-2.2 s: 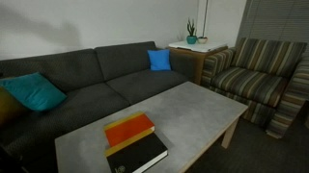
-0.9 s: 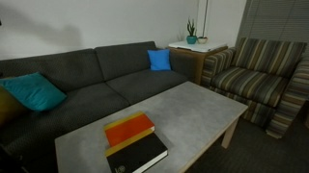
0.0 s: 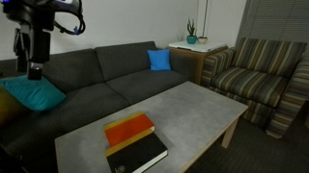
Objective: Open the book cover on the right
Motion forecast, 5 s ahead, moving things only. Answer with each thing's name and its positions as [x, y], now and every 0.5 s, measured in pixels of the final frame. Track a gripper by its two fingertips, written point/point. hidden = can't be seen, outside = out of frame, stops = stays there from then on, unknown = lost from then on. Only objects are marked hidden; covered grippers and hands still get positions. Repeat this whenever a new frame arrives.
gripper: [38, 78]/[26, 71] [48, 80]/[34, 74] [76, 106]/[65, 98] [86, 119]/[76, 109] [87, 119]/[76, 109] [87, 119]/[76, 109] [87, 119]/[76, 109] [100, 121]/[87, 113] [114, 122]/[100, 116] [114, 122]/[100, 115] [123, 126]/[106, 123]

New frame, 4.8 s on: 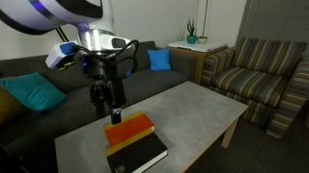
gripper: [118, 121]/[103, 117] [119, 140]/[102, 136] [121, 140]/[104, 137] [166, 134]/[146, 133] [178, 138]/[157, 136] [178, 137]/[158, 135] [193, 139]/[170, 137] [198, 150]/[175, 147] [197, 153]/[175, 149] [195, 160]/[174, 155] [192, 164]/[172, 160]

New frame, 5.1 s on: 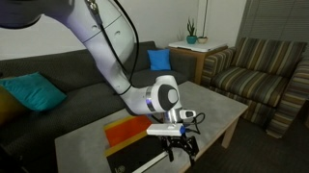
black book with yellow spine: [135, 153] [135, 153] [135, 153] [135, 153] [135, 153] [135, 153] [135, 152] [135, 151] [133, 149] [132, 148] [131, 146]
orange book with yellow spine: [129, 129] [129, 129] [129, 129] [128, 129] [128, 129] [127, 129] [127, 128] [126, 128] [123, 127] [121, 126] [121, 126]
gripper: [192, 164]/[173, 160] [186, 171]/[171, 169] [170, 171]/[167, 169] [156, 163]/[156, 163] [156, 162]/[155, 162] [157, 154]/[157, 154] [156, 148]/[156, 148] [154, 141]/[153, 141] [149, 136]/[149, 136] [146, 131]/[146, 131] [144, 124]/[144, 124]

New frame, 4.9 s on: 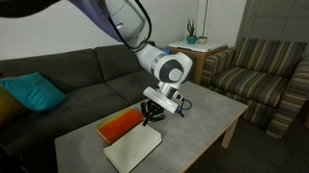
black book with yellow spine: [132, 147] [130, 145] [128, 142] [126, 140] stops
gripper: [145, 125]/[145, 125] [134, 120]/[134, 120] [119, 120]/[119, 120] [105, 123]/[105, 123] [99, 118]/[99, 118] [99, 115]/[99, 115] [114, 119]/[114, 119] [133, 121]/[132, 120] [149, 116]/[147, 116] [157, 111]/[145, 112] [160, 109]/[143, 112]

